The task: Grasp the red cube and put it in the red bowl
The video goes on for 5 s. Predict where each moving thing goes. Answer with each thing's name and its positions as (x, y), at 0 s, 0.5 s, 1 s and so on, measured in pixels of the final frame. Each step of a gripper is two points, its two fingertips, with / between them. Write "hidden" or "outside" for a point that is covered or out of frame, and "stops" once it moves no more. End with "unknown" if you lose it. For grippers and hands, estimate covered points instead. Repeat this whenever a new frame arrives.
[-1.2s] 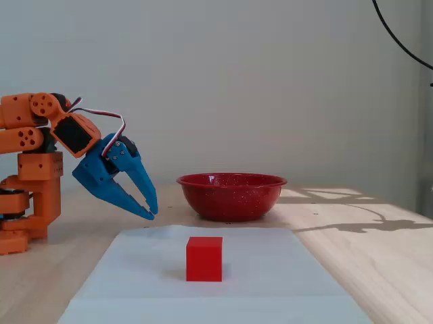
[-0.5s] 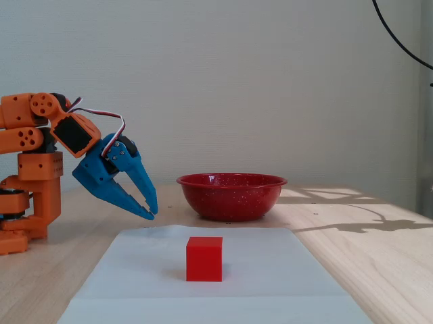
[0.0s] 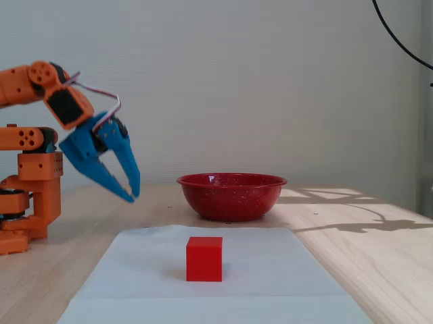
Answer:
red cube: (204, 259) (204, 259) (204, 259) (204, 259) (204, 259) (204, 259) (204, 259) (204, 259) (204, 259) (205, 258) (202, 249)
blue gripper: (133, 202)/(137, 196) (131, 155)/(135, 150) (141, 161)/(149, 158) (153, 171)/(176, 169) (160, 202)/(241, 186) (165, 232)/(270, 199) (172, 253)/(279, 215) (176, 266)/(281, 229) (179, 275)/(270, 249) (183, 275)/(242, 268) (182, 265)/(223, 264)

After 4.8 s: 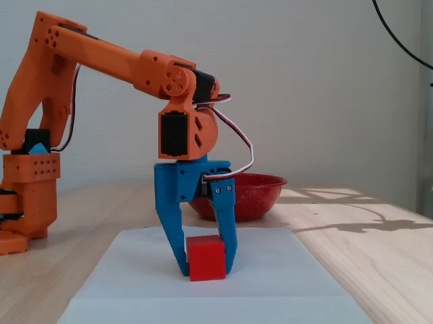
red cube: (206, 258) (203, 225) (222, 160) (221, 126) (208, 115) hidden hidden hidden hidden hidden hidden
blue gripper: (187, 275)/(227, 273) (182, 239)/(223, 241) (203, 175)/(241, 173) (208, 140)/(237, 132) (198, 128)/(221, 119) (195, 136)/(210, 132) (195, 117)/(201, 113) (171, 120)/(175, 115) (171, 167)/(174, 161) (184, 178)/(186, 171) (160, 209)/(163, 204)

